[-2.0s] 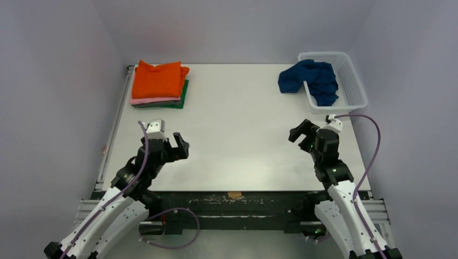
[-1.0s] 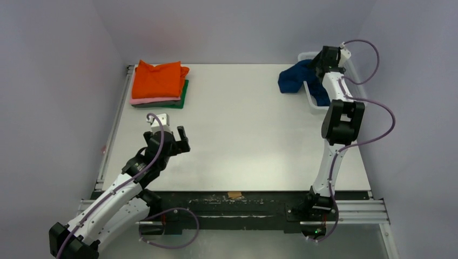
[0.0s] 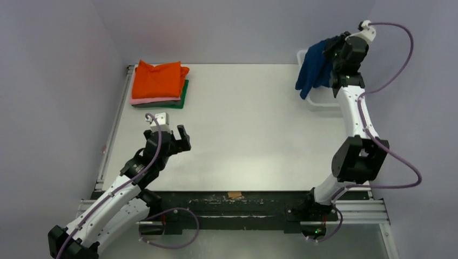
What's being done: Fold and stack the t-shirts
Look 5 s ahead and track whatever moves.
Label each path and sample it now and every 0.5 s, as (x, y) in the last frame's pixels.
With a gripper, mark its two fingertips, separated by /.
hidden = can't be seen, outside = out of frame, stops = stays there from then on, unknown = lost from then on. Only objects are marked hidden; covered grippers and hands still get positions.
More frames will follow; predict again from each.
dark blue t-shirt: (317, 66) (242, 77) (237, 127) (250, 134) (253, 134) (252, 132) (250, 125) (251, 133) (256, 140) (253, 136) (253, 134)
robot's left gripper: (167, 139)/(188, 136) (167, 143)/(187, 140) (170, 147)/(190, 143) (199, 136)/(214, 133) (219, 131)/(219, 131) (208, 126)/(208, 126) (168, 106)/(168, 106) (157, 92)/(157, 92) (173, 132)/(193, 128) (172, 136)/(190, 130) (176, 145)/(192, 138)
robot's right gripper: (328, 41)/(328, 41) (249, 49)/(249, 49) (273, 117)/(289, 119) (264, 129)/(280, 130) (242, 138)/(253, 136) (274, 126)/(274, 126) (309, 97)/(309, 97) (313, 74)/(313, 74) (260, 99)/(276, 96) (244, 141)/(261, 138) (249, 146)/(266, 148)

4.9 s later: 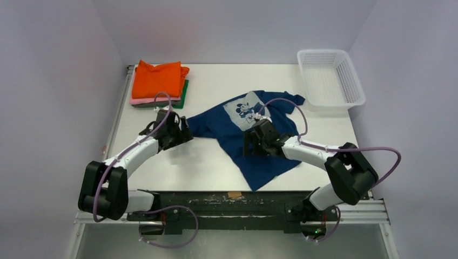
dark blue t-shirt: (252, 134) (259, 127) (259, 127) (259, 127) (256, 124) (220, 118) (229, 160) (227, 155) (234, 148) (234, 143) (233, 142)
robot's left gripper: (176, 144)/(192, 137) (183, 147)/(192, 143) (197, 147)/(202, 146) (195, 143)/(195, 143) (188, 139)/(188, 139) (135, 88)/(135, 88) (65, 119)/(65, 119) (142, 51)/(142, 51) (186, 81)/(186, 81) (192, 67)/(195, 67) (188, 71)/(206, 70)
robot's right gripper: (245, 152)/(262, 152) (271, 133)/(288, 139) (275, 129)/(292, 134) (271, 170)/(285, 171) (283, 164)/(283, 164) (326, 95)/(326, 95) (365, 80)/(365, 80) (331, 73)/(331, 73) (299, 104)/(299, 104) (289, 88)/(291, 89) (278, 81)/(292, 84)

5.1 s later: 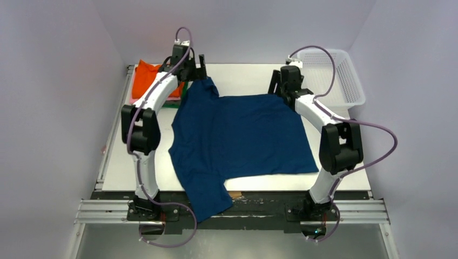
dark blue t-shirt: (233, 142) (233, 141) (234, 138) (235, 134) (235, 132) (235, 132) (235, 128) (235, 124) stops
robot's left gripper: (188, 78)/(206, 76) (200, 122)/(217, 119) (208, 117)/(225, 113) (213, 102)/(229, 97) (213, 95)/(228, 90) (205, 135)/(223, 134) (203, 139)/(221, 135) (199, 132)/(217, 128) (185, 170)/(206, 169) (192, 181)/(199, 180) (196, 180)/(196, 180)
robot's right gripper: (274, 87)/(288, 90) (267, 123)/(280, 127) (268, 117)/(281, 122) (270, 112)/(282, 117) (271, 112)/(284, 117) (274, 120)/(287, 125) (272, 130)/(284, 136) (272, 123)/(285, 129) (293, 121)/(308, 130) (294, 126)/(309, 135) (305, 138)/(317, 150)

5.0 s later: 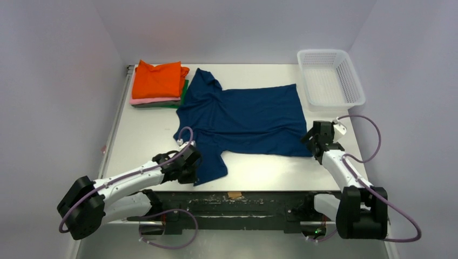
dark blue t-shirt: (235, 124) (235, 124) (235, 124) (235, 125) (235, 125) (235, 127) (237, 130) (239, 134) (240, 130) (240, 123) (239, 121)
robot's left gripper: (196, 181)/(196, 181) (197, 180)/(197, 180) (197, 179)/(197, 179) (195, 179)/(195, 179) (195, 180)/(195, 180) (193, 181)/(193, 181) (193, 185)/(193, 185) (198, 184)/(198, 184) (198, 143)/(198, 143) (196, 119)/(196, 119) (195, 107)/(195, 107)
robot's right gripper: (306, 141)/(317, 152) (308, 143)/(313, 148) (309, 147)/(309, 147) (310, 153)/(310, 154) (305, 161)/(311, 166) (307, 159)/(307, 159) (317, 153)/(317, 153) (318, 161)/(318, 161) (315, 152)/(315, 152) (316, 139)/(316, 139) (315, 129)/(315, 129)

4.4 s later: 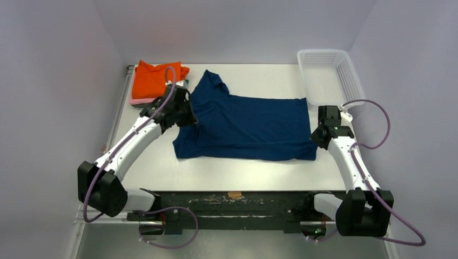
dark blue t-shirt: (240, 123) (239, 121) (239, 120) (239, 120) (240, 127) (240, 134) stops
robot's left gripper: (197, 121)/(197, 121) (194, 109)/(194, 109) (190, 106)/(208, 102) (196, 138)/(212, 131) (193, 147)/(208, 140) (189, 160)/(207, 154) (197, 152)/(208, 148) (204, 148)/(209, 146) (210, 138)/(210, 138) (224, 128)/(227, 127) (213, 124)/(231, 124)
robot's right gripper: (317, 141)/(317, 141) (316, 130)/(316, 130) (310, 121)/(319, 128) (275, 135)/(284, 139) (276, 143)/(287, 148) (281, 153)/(293, 157) (280, 146)/(291, 150) (281, 146)/(292, 149) (281, 146)/(292, 149) (282, 145)/(293, 149) (276, 144)/(288, 147)

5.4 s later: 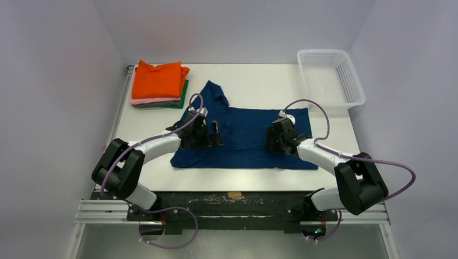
dark blue t-shirt: (240, 134) (239, 144) (237, 148) (234, 152) (237, 149) (240, 149) stops
robot's left gripper: (205, 147)/(222, 144) (195, 161)/(211, 156) (194, 169)/(210, 162) (188, 157)/(206, 151) (190, 129)/(208, 122) (196, 107)/(213, 100) (199, 103)/(209, 99) (205, 104)/(205, 104) (202, 106)/(202, 106) (203, 111)/(203, 111) (203, 112)/(203, 112)
robot's right gripper: (265, 147)/(278, 150) (268, 160)/(282, 162) (272, 151)/(288, 155) (271, 152)/(287, 156) (282, 140)/(296, 147) (284, 140)/(297, 148) (284, 146)/(298, 153) (286, 135)/(299, 142) (293, 116)/(306, 124) (292, 110)/(304, 115) (295, 113)/(305, 117)

